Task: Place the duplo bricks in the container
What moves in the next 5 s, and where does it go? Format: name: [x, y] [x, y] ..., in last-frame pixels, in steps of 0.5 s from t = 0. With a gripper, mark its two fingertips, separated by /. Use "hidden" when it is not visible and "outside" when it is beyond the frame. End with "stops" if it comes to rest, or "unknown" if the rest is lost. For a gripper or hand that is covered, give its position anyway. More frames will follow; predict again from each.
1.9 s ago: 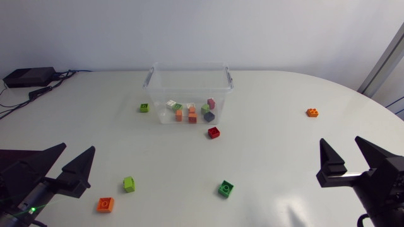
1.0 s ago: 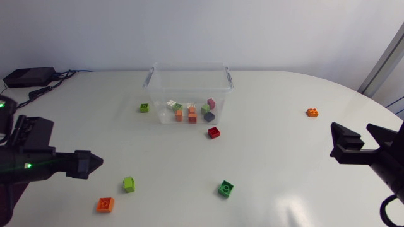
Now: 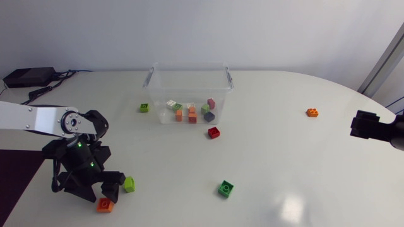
orange duplo brick: [105, 204] [103, 206] [113, 166] [125, 99] [148, 76] [164, 72] [173, 105] [169, 109] stops
dark green duplo brick: [225, 189] [225, 189] [225, 189] [225, 189] [225, 187] [229, 168] [227, 127] [224, 84] [223, 69] [220, 83] [217, 96]
robot's left gripper: [95, 203]/[117, 204] [101, 209]/[111, 209] [110, 179]/[119, 182] [122, 100]/[132, 102] [145, 75]/[154, 77] [162, 71]/[170, 72] [148, 66]/[168, 66] [121, 78]/[142, 76] [129, 98]/[149, 96] [125, 103]/[144, 100] [129, 107]/[148, 104]
robot's right gripper: [347, 125]/[386, 133] [336, 129]/[370, 138] [264, 175]/[283, 155] [228, 202]/[240, 178] [224, 198]/[231, 181] [228, 178]/[233, 170] [224, 136]/[231, 129] [220, 93]/[228, 89] [219, 78]/[227, 75] [214, 75]/[222, 72] [208, 71]/[222, 67]

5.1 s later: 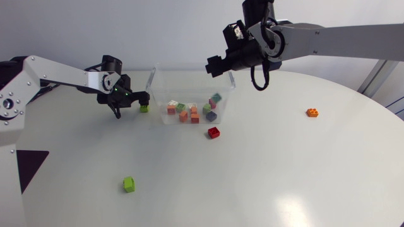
dark green duplo brick: [216, 98] [215, 109] stops
lime green duplo brick: [144, 108] [144, 108] [143, 109] [127, 83] [130, 72] [146, 69] [161, 69] [180, 112] [181, 116] stops
orange duplo brick: [312, 112] [312, 112] [312, 112] [312, 112] [312, 112] [312, 112] [312, 114] [303, 80] [264, 54] [235, 55] [219, 69]
robot's left gripper: [131, 107]/[149, 105] [139, 110]/[155, 110] [142, 108]/[148, 108] [124, 85]/[131, 85] [123, 60]/[131, 60] [144, 54]/[153, 54] [159, 66]/[167, 67] [155, 65]/[176, 66] [122, 78]/[148, 85] [117, 134]/[136, 149] [112, 162]/[126, 183]
robot's right gripper: [207, 71]/[224, 66] [240, 67]/[264, 62] [295, 83]/[319, 82] [303, 107]/[325, 108] [307, 118]/[327, 119] [304, 114]/[319, 114] [305, 116]/[312, 116] [296, 86]/[304, 84] [258, 61]/[266, 58] [224, 53]/[233, 51] [211, 58]/[219, 55]

